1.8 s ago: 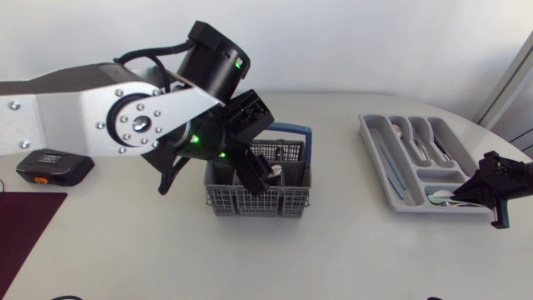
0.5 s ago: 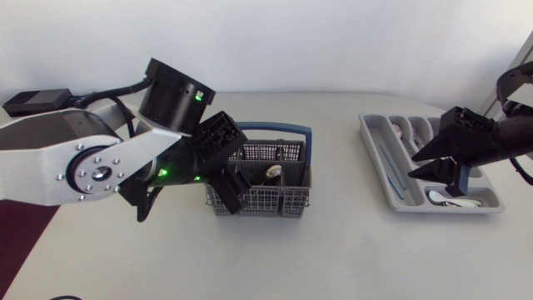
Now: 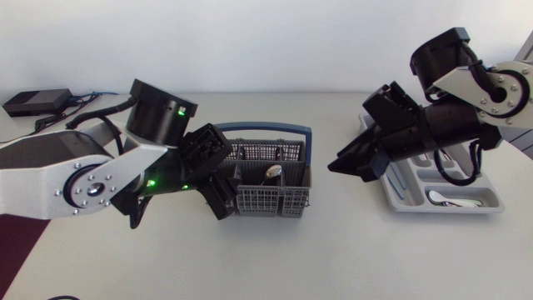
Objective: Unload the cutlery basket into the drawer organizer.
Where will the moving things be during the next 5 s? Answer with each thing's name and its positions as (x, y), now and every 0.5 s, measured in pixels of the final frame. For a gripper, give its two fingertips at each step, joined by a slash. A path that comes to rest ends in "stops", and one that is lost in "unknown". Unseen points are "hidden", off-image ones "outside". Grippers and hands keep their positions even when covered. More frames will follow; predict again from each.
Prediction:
robot's left gripper: (224, 155)/(242, 182) (224, 156)/(240, 183) (224, 154)/(240, 181) (228, 156)/(244, 182) (233, 154)/(248, 179) (237, 153)/(252, 178) (239, 153)/(254, 179) (241, 154)/(256, 180) (241, 154)/(256, 180) (249, 155)/(264, 180) (249, 154)/(265, 179)
robot's right gripper: (328, 171)/(338, 159) (275, 165)/(290, 159) (270, 164)/(286, 160) (269, 171)/(285, 166) (266, 172)/(283, 167) (265, 173)/(282, 168) (256, 176)/(273, 170) (255, 175)/(272, 170) (258, 180)/(276, 173) (265, 181)/(283, 174) (264, 178)/(281, 172)

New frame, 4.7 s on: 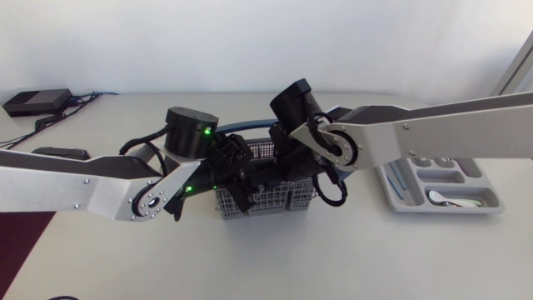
metal teaspoon: hidden hidden hidden hidden hidden hidden hidden hidden hidden (281, 156) (325, 132)
robot's left gripper: (250, 154)/(265, 179) (248, 154)/(264, 180) (249, 166)/(264, 193) (237, 151)/(255, 182) (226, 150)/(244, 182) (225, 156)/(243, 187) (226, 160)/(243, 190) (226, 162)/(243, 193) stops
robot's right gripper: (265, 180)/(282, 173) (261, 177)/(279, 172) (257, 169)/(273, 166) (254, 171)/(269, 168) (257, 170)/(268, 168) (261, 165)/(270, 164) (259, 159)/(264, 159) (260, 158)/(261, 158) (269, 168)/(269, 167) (273, 144)/(273, 144) (323, 113)/(323, 113)

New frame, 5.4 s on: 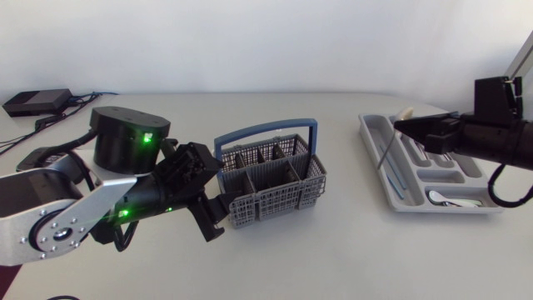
gray cutlery basket with blue handle: (270, 175) (270, 175) (270, 175) (270, 175) (270, 175) (270, 175) (268, 174) (257, 170) (252, 165) (254, 163) (256, 162)
metal teaspoon: (394, 136) (422, 158) (450, 181) (465, 195) (462, 197) stops
robot's left gripper: (225, 164)/(242, 194) (225, 165)/(242, 195) (226, 172)/(242, 203) (224, 174)/(240, 205) (209, 166)/(226, 194) (191, 169)/(206, 185) (209, 182)/(214, 188) (204, 172)/(208, 176) (205, 160)/(209, 163) (209, 160)/(212, 163) (199, 158)/(203, 161)
robot's right gripper: (392, 125)/(393, 125) (437, 163)/(438, 163) (459, 178)/(459, 178) (458, 191)/(459, 189) (452, 180)/(471, 160) (370, 160)/(388, 144) (328, 166)/(329, 165) (306, 172)/(306, 172) (301, 173)/(301, 173) (306, 167)/(306, 167) (313, 167)/(316, 164)

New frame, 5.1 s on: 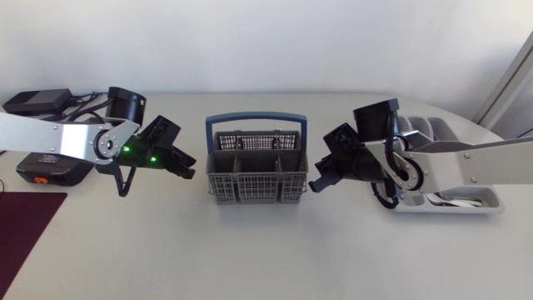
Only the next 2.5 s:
robot's left gripper: (192, 158)/(197, 161) (160, 138)/(185, 154) (126, 129)/(159, 148) (89, 122)/(131, 141) (62, 137)/(112, 153) (64, 171)/(113, 178)
robot's right gripper: (316, 167)/(323, 162) (344, 152)/(374, 137) (388, 148)/(429, 134) (411, 152)/(457, 137) (424, 161)/(476, 147) (423, 177)/(474, 170)

